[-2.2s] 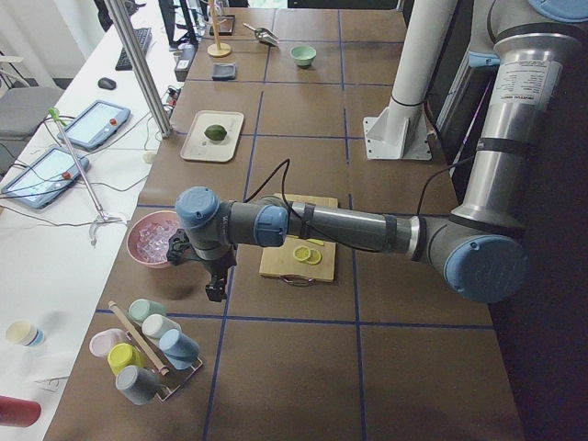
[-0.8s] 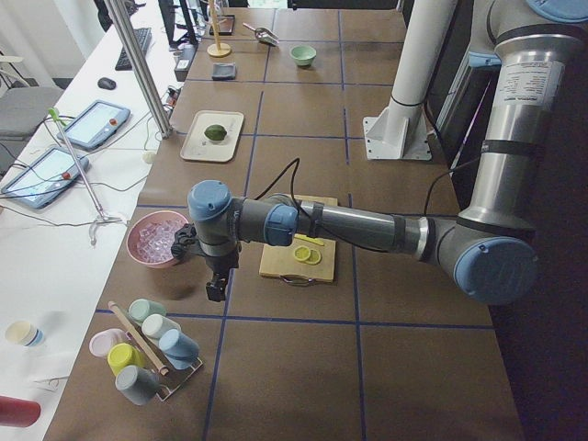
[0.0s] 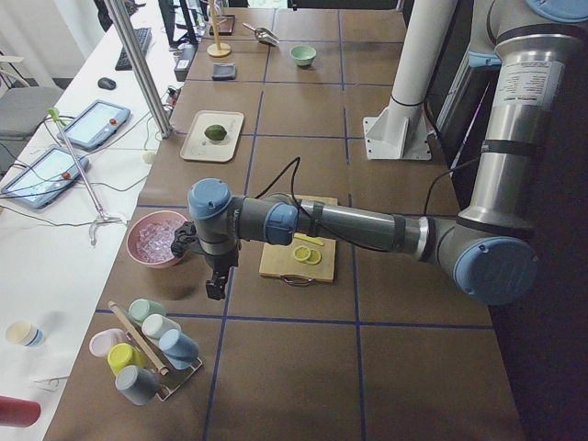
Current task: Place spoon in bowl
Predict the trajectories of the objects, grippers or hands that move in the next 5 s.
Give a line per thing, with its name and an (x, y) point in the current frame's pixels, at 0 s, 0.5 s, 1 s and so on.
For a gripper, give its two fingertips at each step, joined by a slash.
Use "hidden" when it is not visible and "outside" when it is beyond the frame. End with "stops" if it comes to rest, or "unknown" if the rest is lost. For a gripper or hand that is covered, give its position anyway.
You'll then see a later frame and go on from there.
light green bowl: (303, 56) (303, 56) (303, 56) (303, 56) (303, 56) (303, 56) (302, 55) (299, 63) (298, 90) (298, 110) (298, 120)
right gripper: (294, 10)/(294, 7) (295, 13)/(295, 10) (295, 22)/(295, 19) (296, 32)/(296, 28) (298, 40)/(298, 36) (300, 48)/(300, 43) (301, 51)/(301, 47) (300, 58)/(300, 55) (300, 85)/(300, 82) (301, 104)/(301, 101) (301, 114)/(301, 110)

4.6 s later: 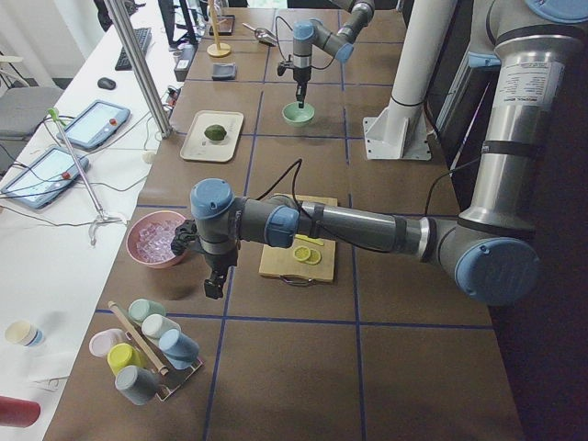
light green bowl: (299, 114) (297, 121) (298, 126) stops
left gripper: (213, 298)/(216, 290) (213, 298)/(216, 290) (213, 298)/(216, 290) (216, 287)/(219, 280) (230, 264)/(233, 257) (258, 238)/(261, 231) (284, 215)/(285, 209) (288, 216)/(289, 209) (292, 217)/(293, 210) stops
right gripper: (301, 108)/(301, 105) (301, 115)/(301, 111) (301, 119)/(301, 115) (298, 109)/(298, 105) (293, 86)/(293, 81) (291, 61)/(291, 57) (290, 40)/(290, 37) stops

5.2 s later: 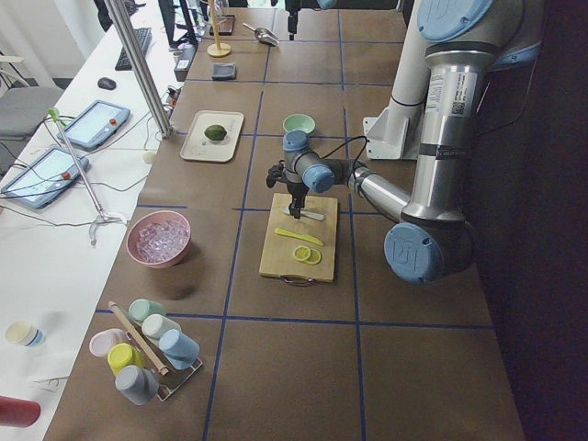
white spoon: (303, 213) (303, 213) (303, 205) (303, 195) (302, 186) (303, 154) (304, 133) stops
left gripper: (295, 219)/(296, 211) (296, 219)/(296, 212) (296, 209)/(296, 203) (296, 198)/(296, 193) (297, 188)/(297, 183) (298, 155)/(298, 151) (299, 133)/(299, 129) (299, 131)/(299, 128) (299, 130)/(299, 126) (298, 130)/(298, 124) (285, 156)/(286, 150)
right gripper: (291, 40)/(291, 37) (291, 40)/(291, 36) (291, 39)/(291, 35) (291, 38)/(291, 35) (291, 38)/(291, 34) (292, 33)/(292, 30) (292, 30)/(292, 26) stops

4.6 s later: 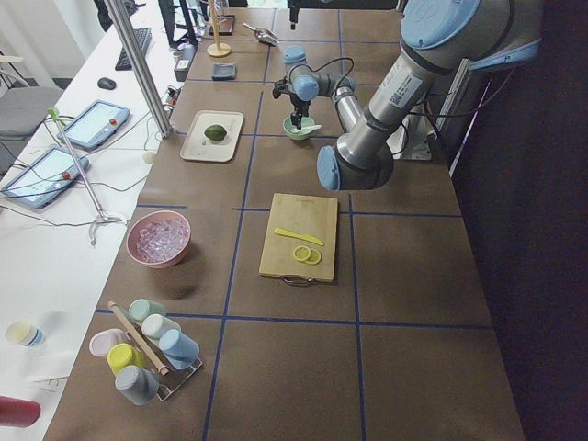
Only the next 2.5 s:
left gripper: (298, 130)/(298, 124) (282, 163)/(283, 157) (266, 197)/(268, 191) (255, 257)/(257, 250) (249, 299)/(251, 291) (250, 306)/(253, 299)
right gripper: (293, 29)/(293, 26) (293, 26)/(293, 22) (293, 23)/(293, 19) (295, 19)/(295, 15) stops

